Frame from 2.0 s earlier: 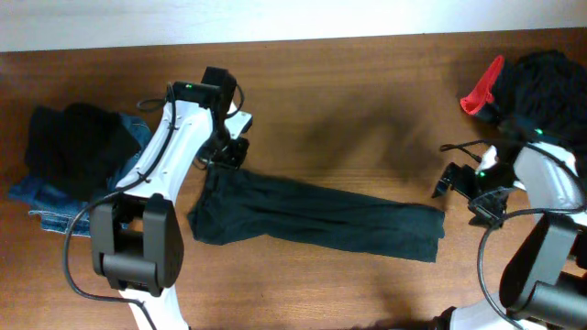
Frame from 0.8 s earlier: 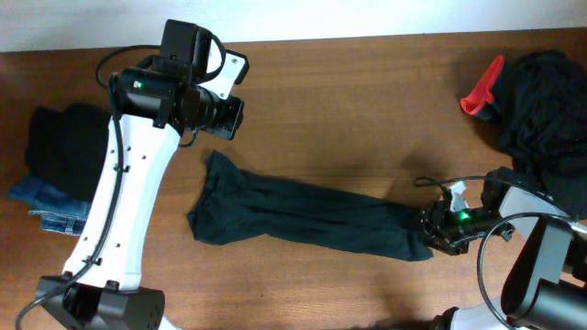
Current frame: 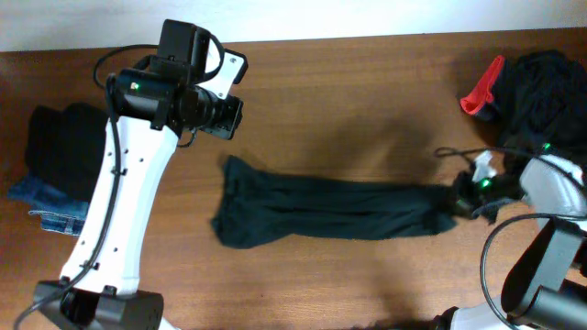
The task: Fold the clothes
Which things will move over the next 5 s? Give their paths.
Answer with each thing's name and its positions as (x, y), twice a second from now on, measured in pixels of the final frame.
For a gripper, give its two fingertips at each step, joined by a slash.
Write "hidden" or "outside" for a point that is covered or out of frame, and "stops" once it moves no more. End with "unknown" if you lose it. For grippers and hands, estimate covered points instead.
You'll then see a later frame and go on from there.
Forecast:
dark green garment: (323, 207) (336, 197) (321, 200) (306, 202) stops
robot's left gripper: (222, 109)/(241, 115) (203, 87)/(224, 95) (149, 87)/(182, 96) (138, 104)/(172, 112) (171, 102)/(201, 110) (244, 145)/(244, 145) (277, 192)/(277, 192) (257, 231)/(257, 231) (265, 198)/(265, 199) (267, 173)/(276, 176) (266, 176)/(274, 179)
robot's right gripper: (440, 210)/(440, 210) (422, 165)/(423, 165) (313, 166)/(313, 166) (274, 193)/(295, 190) (332, 168)/(359, 171) (359, 173)/(363, 174) (340, 197)/(341, 197) (341, 193)/(341, 193) (365, 184)/(383, 196) (355, 192)/(375, 199) (341, 199)/(346, 201)

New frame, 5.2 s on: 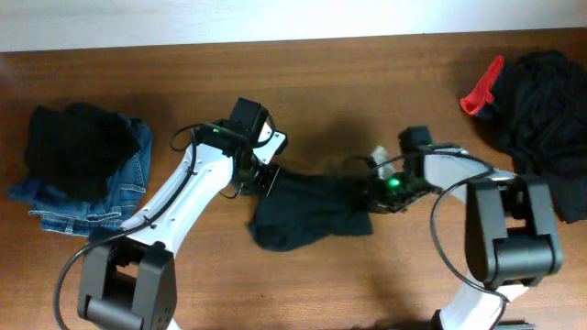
dark green garment: (305, 207) (360, 191) (338, 197) (329, 200) (329, 200) (329, 200) (329, 200) (329, 200) (329, 200) (333, 198) (337, 196)
robot's left gripper: (263, 180)/(272, 183) (259, 180)/(268, 183) (243, 173)/(252, 175) (240, 157)/(251, 160) (318, 160)/(318, 161) (315, 179)/(315, 179) (275, 173)/(283, 174) (293, 195)/(307, 193) (291, 208)/(319, 189) (312, 207)/(333, 191) (311, 196)/(330, 181)
robot's right gripper: (353, 207)/(353, 207) (396, 174)/(397, 174) (319, 188)/(330, 185) (326, 184)/(345, 183) (356, 184)/(356, 184) (347, 215)/(347, 215) (344, 221)/(345, 222) (337, 185)/(366, 187) (345, 193)/(372, 196) (348, 193)/(373, 195) (349, 173)/(377, 176)

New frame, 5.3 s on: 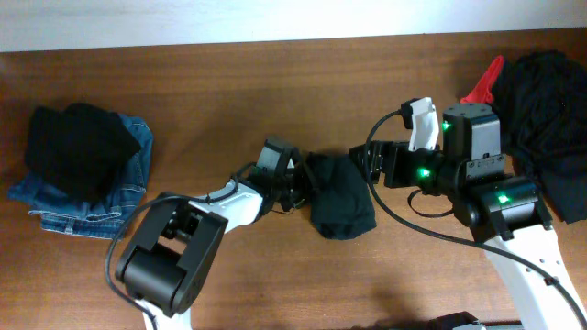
dark green garment: (339, 195) (338, 192) (301, 153) (231, 119) (108, 117) (52, 135) (57, 148) (61, 158) stops
robot's left gripper: (318, 189)/(328, 182) (325, 180)/(326, 179) (292, 141)/(294, 140) (229, 106)/(230, 106) (74, 105)/(74, 104) (29, 153)/(28, 151) (53, 195)/(46, 157) (14, 187)/(21, 150) (94, 83)/(134, 87) (195, 115)/(253, 140) (190, 111)/(247, 133)
robot's right gripper: (353, 152)/(385, 151) (354, 159)/(386, 160) (354, 160)/(386, 160) (355, 160)/(387, 161) (355, 163)/(387, 164) (358, 171)/(390, 173) (359, 177)/(391, 178) (360, 177)/(392, 178) (382, 145)/(423, 144) (401, 147)/(456, 130) (400, 152)/(455, 135)

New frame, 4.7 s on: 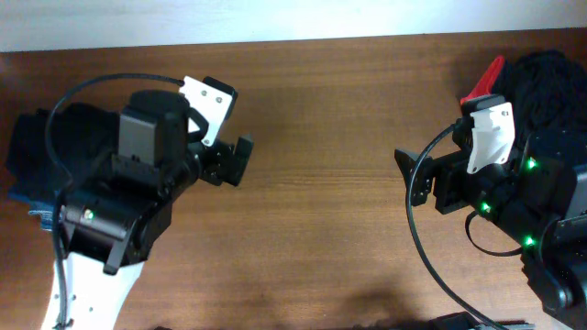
robot's left gripper: (191, 112)/(249, 136) (190, 110)/(247, 133) (189, 110)/(247, 133) (188, 110)/(246, 133) (188, 110)/(246, 132) (188, 110)/(246, 132) (188, 110)/(245, 133) (168, 100)/(229, 119) (145, 174)/(200, 178) (144, 209)/(198, 210) (148, 212)/(200, 212)
robot's right gripper: (401, 152)/(455, 135) (397, 159)/(450, 141) (448, 172)/(516, 157) (446, 220)/(504, 218) (420, 238)/(469, 233) (415, 241)/(463, 237) stops

